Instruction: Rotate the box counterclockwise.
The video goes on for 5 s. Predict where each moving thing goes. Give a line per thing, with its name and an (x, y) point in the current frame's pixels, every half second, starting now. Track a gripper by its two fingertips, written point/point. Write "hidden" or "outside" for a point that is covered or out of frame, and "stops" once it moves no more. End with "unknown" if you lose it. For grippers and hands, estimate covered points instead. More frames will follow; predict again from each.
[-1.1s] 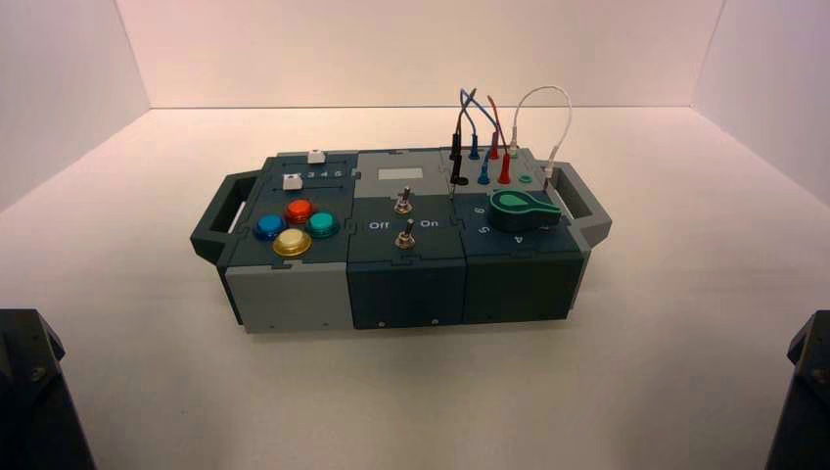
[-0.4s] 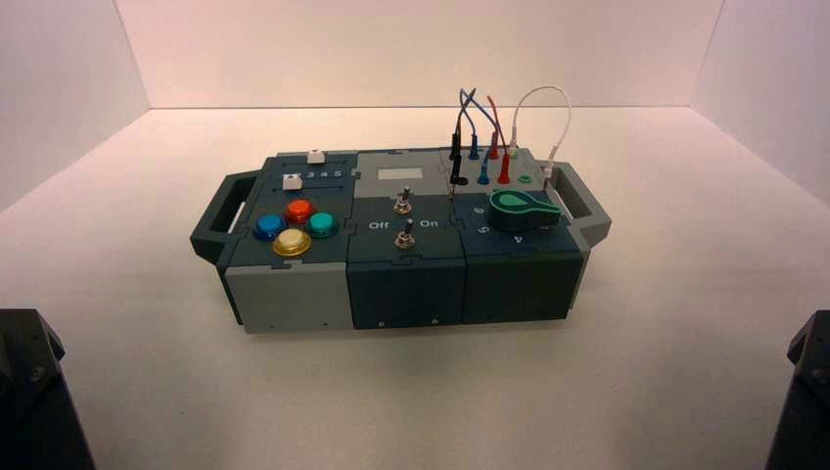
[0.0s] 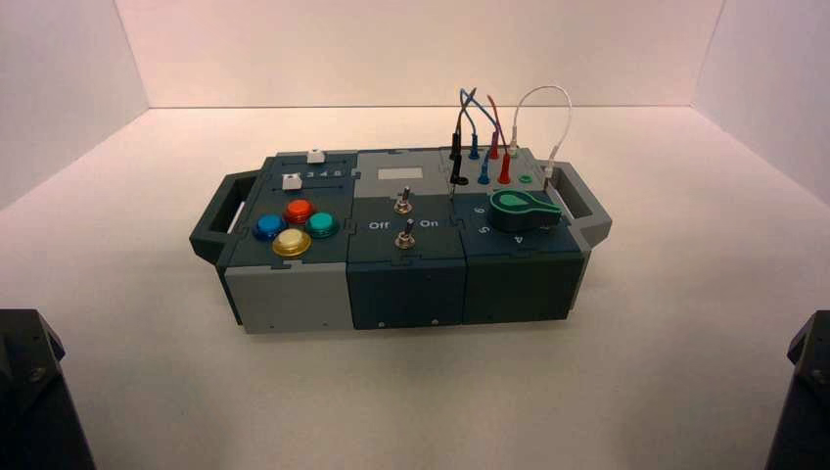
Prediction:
robot's left gripper: outside outside (266, 15)/(266, 15) (296, 72)/(296, 72) (310, 98)/(310, 98) (317, 108)/(317, 108) (321, 119)/(321, 119) (321, 131)/(321, 131) (329, 144)/(329, 144) (325, 155)/(326, 155) (325, 158)/(325, 158)
robot's right gripper: outside outside (628, 27)/(629, 27) (567, 104)/(568, 105) (555, 172)/(556, 173) (534, 251)/(536, 252) (519, 289)/(521, 289) (519, 286)/(520, 286) (528, 313)/(529, 313) (523, 307)/(524, 307) (540, 294)/(541, 294)

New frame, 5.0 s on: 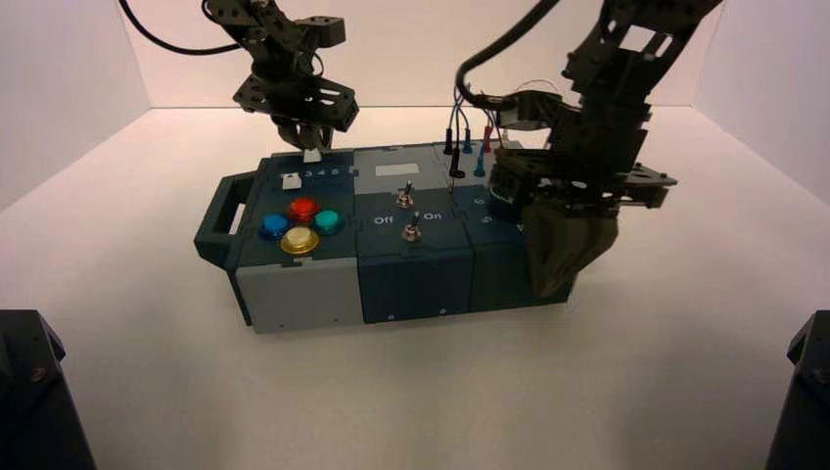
control box with buttons and wires: (402, 231) (402, 228) (401, 226) (398, 225) (394, 223) (390, 221) (386, 219) (388, 216) (389, 212) (396, 212) (403, 212)
robot's left gripper: (325, 158)/(325, 158) (336, 154)/(336, 154) (330, 159)/(330, 159) (324, 167)/(324, 167) (321, 168)/(322, 168) (319, 172)/(319, 172) (319, 172)/(319, 172) (328, 172)/(328, 172) (325, 177)/(325, 177) (326, 178)/(326, 178) (350, 132)/(350, 133)
robot's right gripper: (540, 294)/(541, 294) (555, 274)/(556, 274) (550, 268)/(551, 268) (555, 245)/(556, 245) (543, 234)/(544, 233) (538, 216)/(539, 216) (528, 201)/(529, 201) (522, 188)/(523, 188) (513, 169)/(513, 169) (508, 160)/(508, 160) (516, 147)/(517, 147)

